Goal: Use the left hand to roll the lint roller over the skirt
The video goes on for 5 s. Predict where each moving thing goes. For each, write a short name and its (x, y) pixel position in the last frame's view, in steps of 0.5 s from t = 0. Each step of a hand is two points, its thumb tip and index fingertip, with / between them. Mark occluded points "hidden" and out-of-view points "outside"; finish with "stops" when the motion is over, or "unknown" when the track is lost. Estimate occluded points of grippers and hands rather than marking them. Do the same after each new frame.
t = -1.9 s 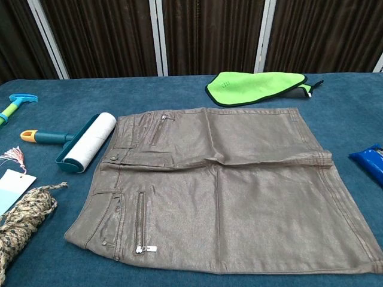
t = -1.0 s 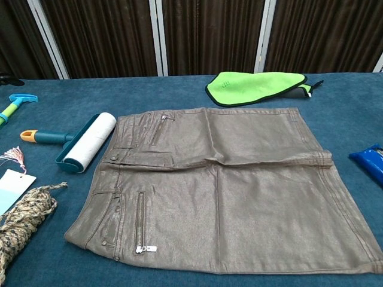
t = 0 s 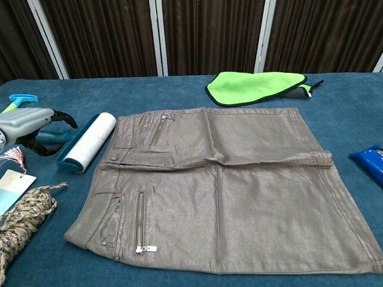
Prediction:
teal lint roller with white roll: (78, 142) (78, 141) (80, 136) (100, 119) (153, 128) (196, 158) (176, 160) (129, 145) (141, 146) (179, 163) (212, 181)
left robot hand: (61, 146)/(77, 127) (60, 147)/(72, 131) (62, 142)/(71, 129) (80, 122)/(89, 111) (130, 122)/(143, 113) (174, 146)/(187, 137) (154, 149)/(167, 142) (108, 135)/(121, 128) (120, 135)/(133, 128) (157, 152)/(170, 143) (189, 168)/(203, 160)

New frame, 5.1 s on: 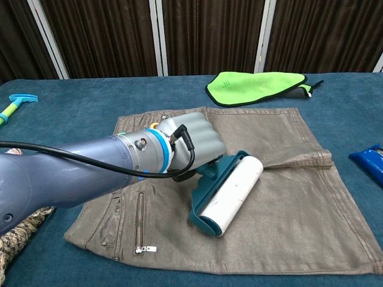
teal lint roller with white roll: (218, 185) (207, 179) (149, 154) (173, 163) (206, 180) (213, 183) (170, 163) (119, 149) (93, 141) (73, 136) (63, 144)
left robot hand: (195, 172)/(209, 163) (184, 167)/(198, 158) (126, 144)/(140, 136) (148, 153)/(163, 145) (180, 170)/(195, 161) (187, 173)/(202, 164) (145, 155)/(160, 146) (94, 145)/(108, 135) (67, 139)/(80, 130) (48, 136)/(62, 125) (29, 141)/(54, 114)

